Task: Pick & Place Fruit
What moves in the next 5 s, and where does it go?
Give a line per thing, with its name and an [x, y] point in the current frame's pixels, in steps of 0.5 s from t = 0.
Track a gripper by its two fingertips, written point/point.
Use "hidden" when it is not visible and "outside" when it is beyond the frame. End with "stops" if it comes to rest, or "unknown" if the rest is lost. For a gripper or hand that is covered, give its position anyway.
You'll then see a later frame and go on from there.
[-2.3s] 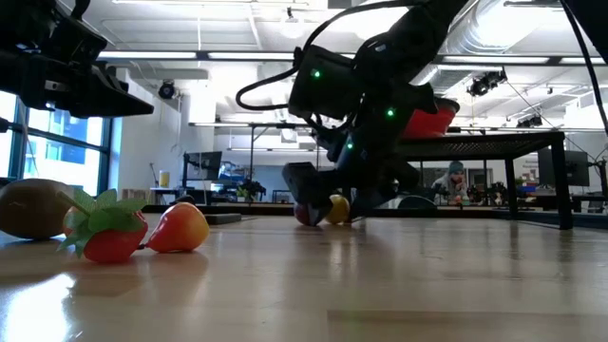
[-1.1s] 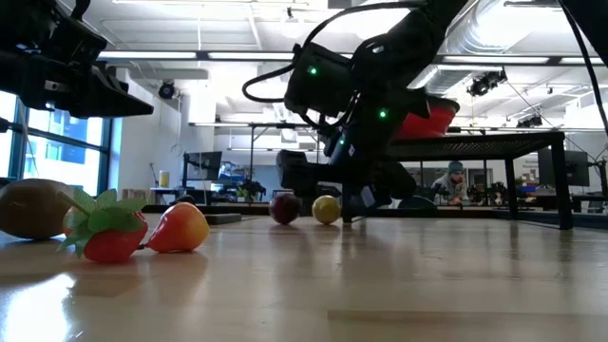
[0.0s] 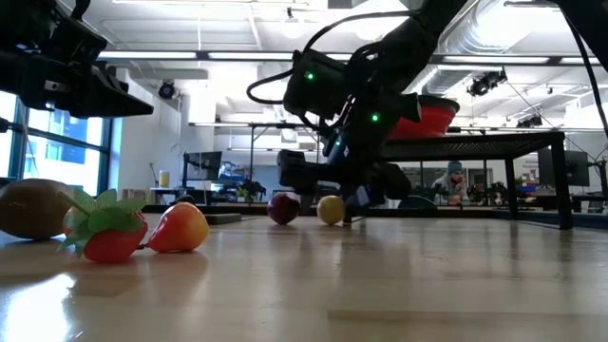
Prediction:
yellow lemon: [331, 210] [325, 210] [325, 210] [325, 210] [322, 210] [319, 210] [311, 155] [320, 70] [355, 11] [377, 35] [396, 68]
robot's right gripper: [303, 209]/[341, 214] [309, 210]/[335, 213] [309, 210]/[335, 213] [309, 210]/[335, 213] [305, 212]/[330, 216] [302, 212]/[328, 216] [293, 160]/[319, 169] [305, 65]/[328, 79] [341, 7]/[360, 21] [366, 31]/[382, 42] [386, 71]/[402, 78]

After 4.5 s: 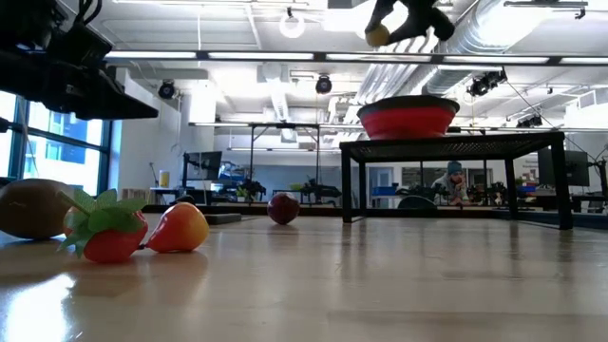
yellow lemon: [377, 35] [396, 68] [393, 98] hidden hidden hidden hidden hidden hidden hidden hidden
robot's right gripper: [366, 31]/[382, 42] [386, 71]/[402, 78] [379, 102]/[396, 107] [378, 116]/[395, 119] [378, 130]/[395, 131] [376, 133]/[394, 134] [374, 109]/[396, 113] [369, 52]/[384, 63] [367, 29]/[373, 34] [364, 17]/[368, 20] [365, 46]/[365, 46]

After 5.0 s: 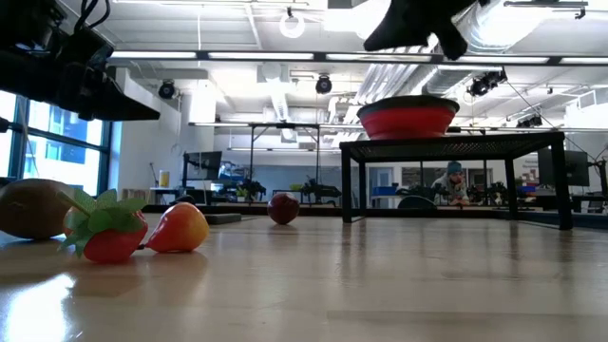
robot's left gripper: [159, 117]/[159, 117] [162, 109]/[162, 109] [160, 106]/[160, 106] [168, 110]/[168, 110] [175, 118]/[175, 118] [190, 101]/[190, 101] [216, 99]/[216, 99] [263, 127]/[263, 127] [269, 133]/[269, 133] [267, 149]/[267, 149] [273, 146]/[273, 141]
robot's right gripper: [365, 46]/[365, 46] [352, 61]/[352, 61] [340, 79]/[341, 79] [349, 56]/[349, 56] [398, 61]/[398, 61] [436, 68]/[436, 68] [444, 69]/[444, 69] [444, 70]/[444, 70] [446, 72]/[446, 72] stops

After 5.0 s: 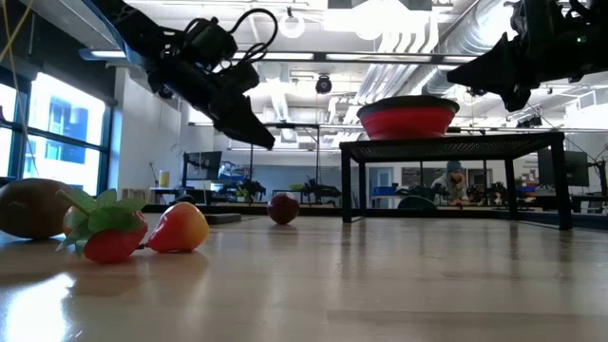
robot's left gripper: [273, 146]/[273, 141] [275, 144]/[273, 135] [276, 175]/[275, 168] [284, 177]/[282, 169] [286, 175]/[287, 170] [286, 175]/[287, 169] [284, 178]/[286, 171] [281, 182]/[283, 176] [281, 203]/[284, 199] stops

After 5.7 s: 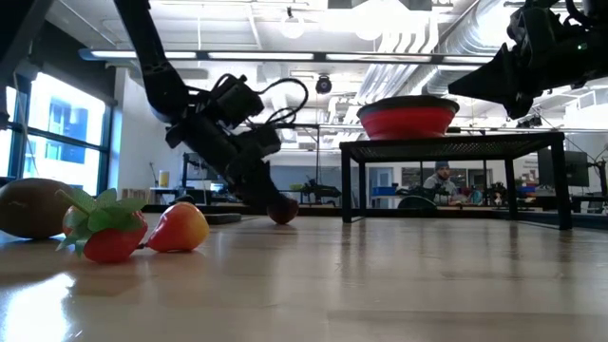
dark red plum: [283, 208] [283, 208] [283, 208] [283, 208] [284, 207] [284, 207] [299, 155] [315, 100] [335, 42] [351, 31] [370, 60]
robot's left gripper: [285, 216]/[288, 213] [288, 217]/[291, 213] [288, 217]/[291, 213] [288, 217]/[291, 213] [288, 217]/[291, 213] [289, 215]/[293, 211] [296, 188]/[300, 182] [324, 109]/[327, 100] [342, 43]/[348, 34] [361, 38]/[369, 28] [380, 54]/[389, 44]

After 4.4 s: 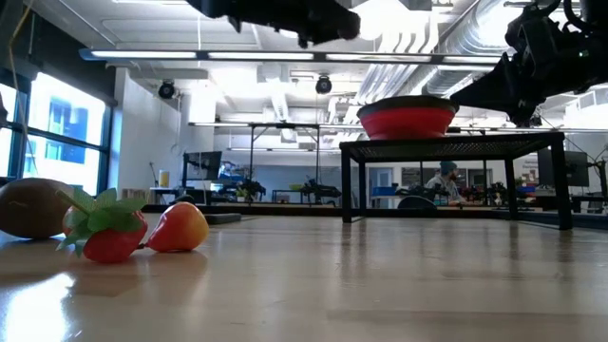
dark red plum: [347, 26] [366, 55] [385, 84] [386, 89] [384, 94] hidden hidden hidden hidden hidden hidden
robot's left gripper: [354, 32]/[362, 22] [378, 45]/[386, 35] [387, 89]/[397, 80] [387, 94]/[397, 85] [386, 97]/[396, 88] [385, 97]/[397, 87] [380, 86]/[388, 79] [361, 85]/[363, 82] [351, 64]/[351, 64] [314, 66]/[314, 66] [238, 63]/[238, 63]

